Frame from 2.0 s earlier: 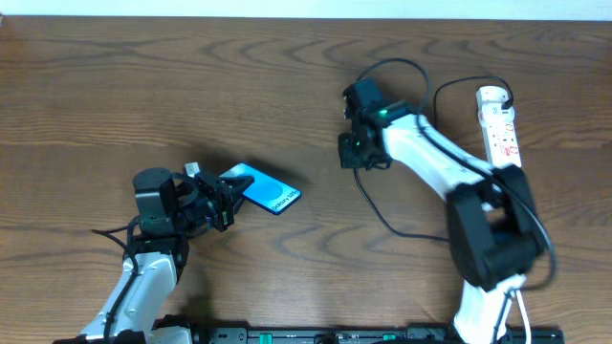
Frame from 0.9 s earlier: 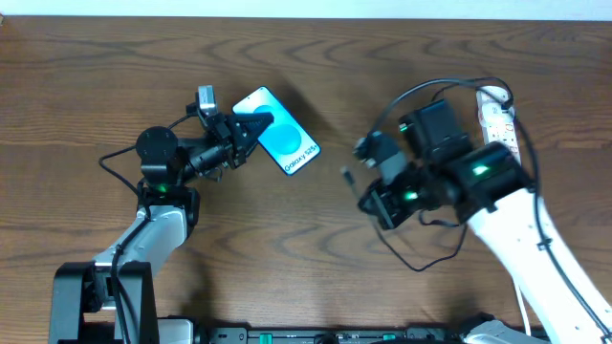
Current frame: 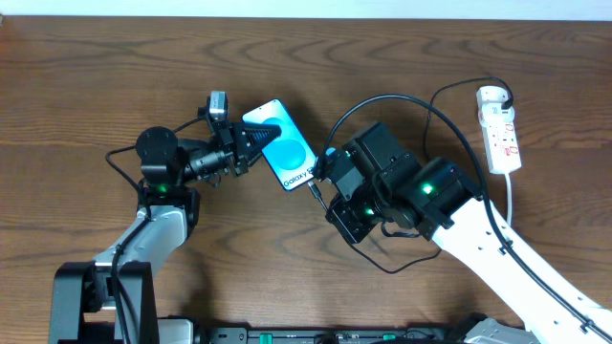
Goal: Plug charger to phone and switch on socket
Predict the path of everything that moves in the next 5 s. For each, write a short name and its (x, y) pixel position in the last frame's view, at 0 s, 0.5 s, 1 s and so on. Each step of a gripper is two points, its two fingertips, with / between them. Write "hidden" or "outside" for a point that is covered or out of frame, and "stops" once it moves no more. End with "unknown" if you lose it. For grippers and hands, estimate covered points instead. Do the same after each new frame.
blue-screen Galaxy phone: (281, 144) (281, 144) (281, 144) (281, 144) (280, 144) (280, 144) (279, 142) (274, 134) (270, 126) (290, 144) (306, 125)
black charging cable: (425, 183) (425, 183) (425, 183) (424, 183) (424, 183) (422, 182) (420, 181) (418, 179) (416, 178) (427, 182) (437, 176)
robot's left gripper: (276, 131)/(276, 130) (276, 130)/(276, 130) (276, 130)/(276, 130) (276, 130)/(276, 130) (276, 131)/(276, 130) (277, 135)/(277, 134) (274, 130)/(274, 130) (272, 127)/(272, 127) (271, 120)/(271, 120) (294, 146)/(294, 146) (306, 130)/(306, 129)
robot's right gripper: (329, 216)/(329, 216) (329, 217)/(329, 217) (327, 216)/(327, 216) (324, 216)/(324, 216) (323, 215)/(323, 215) (316, 206)/(316, 206) (310, 199)/(310, 199) (305, 194)/(305, 194) (299, 180)/(299, 180) (329, 178)/(364, 157) (433, 140)/(497, 140)

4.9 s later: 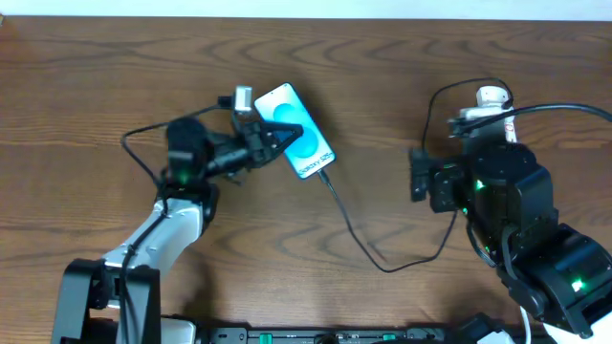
blue-screen Galaxy phone: (295, 131) (352, 102) (332, 161) (330, 161) (330, 161) (330, 161) (333, 159) (328, 154) stops
robot's left gripper: (299, 130)/(299, 129) (357, 104)/(358, 104) (337, 164)/(337, 164) (335, 165)/(338, 164) (332, 165)/(340, 164) (321, 161)/(345, 159) (317, 156)/(344, 155) (291, 152)/(320, 150) (255, 131)/(290, 143) (157, 115)/(216, 133) (125, 135)/(192, 152)
robot's right gripper: (421, 143)/(485, 137) (454, 137)/(518, 147) (457, 132)/(520, 145) (447, 128)/(508, 142) (446, 128)/(507, 142) (446, 128)/(507, 142) (446, 131)/(507, 145) (446, 137)/(507, 150) (462, 143)/(469, 145) (508, 155)/(508, 155) (547, 154)/(547, 154)

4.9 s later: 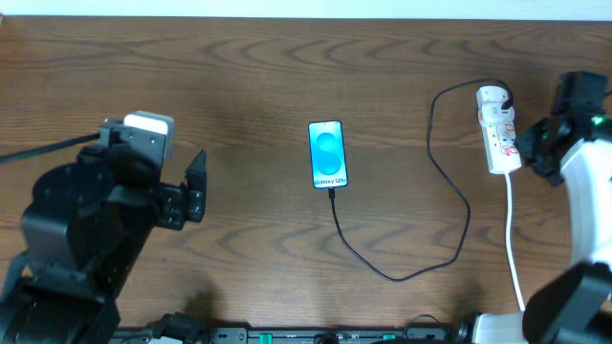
robot's left gripper: (129, 129)/(195, 147) (105, 162)/(174, 175) (71, 257)/(144, 260) (76, 296)/(146, 299) (76, 296)/(146, 299) (76, 296)/(146, 299) (76, 296)/(146, 299) (76, 296)/(146, 299) (71, 308)/(143, 311) outside outside
robot's right gripper: (540, 158)/(540, 158) (536, 125)/(536, 125) (520, 121)/(520, 121) (518, 119)/(518, 119) (508, 127)/(508, 127) (510, 125)/(510, 125) (506, 126)/(506, 126) (499, 130)/(499, 130) (585, 59)/(585, 59) (606, 34)/(606, 34) (608, 39)/(609, 39)

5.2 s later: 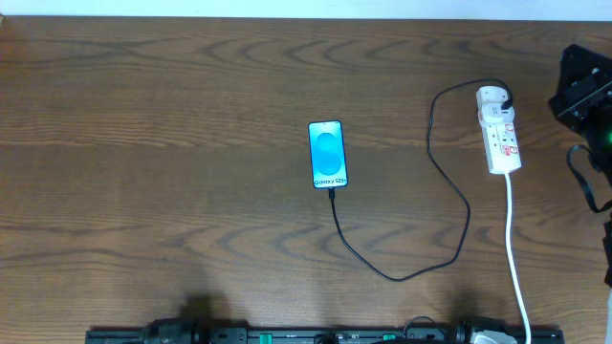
robot's left gripper: outside outside (93, 262)/(158, 259) (111, 216)/(169, 212) (129, 194)/(181, 192) (139, 188)/(187, 186) (146, 191)/(192, 188) (148, 196)/(194, 191) (148, 196)/(194, 191) (153, 195)/(199, 192) (153, 195)/(199, 192)
robot's right gripper: (590, 39)/(591, 40) (579, 40)/(581, 42) (583, 44)/(586, 47) (583, 44)/(586, 47) (583, 45)/(586, 48) (582, 45)/(586, 48) (582, 45)/(586, 48) (585, 45)/(588, 48) (585, 45)/(589, 48) (593, 49)/(597, 53) outside

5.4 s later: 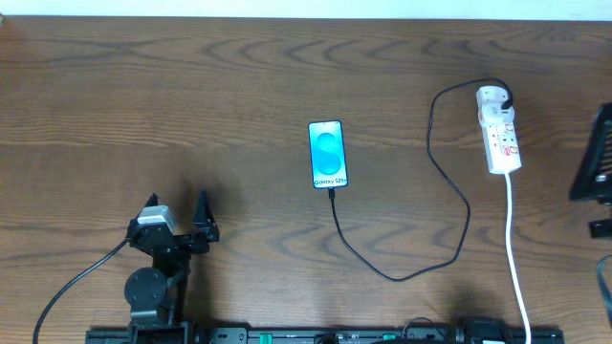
robot's right gripper: outside (570, 176)/outside (538, 189)/(588, 226) (515, 197)/(555, 226) (504, 179)/(541, 192) (479, 187)/(514, 203) (462, 191)/(511, 200) (455, 193)/(508, 197) stops

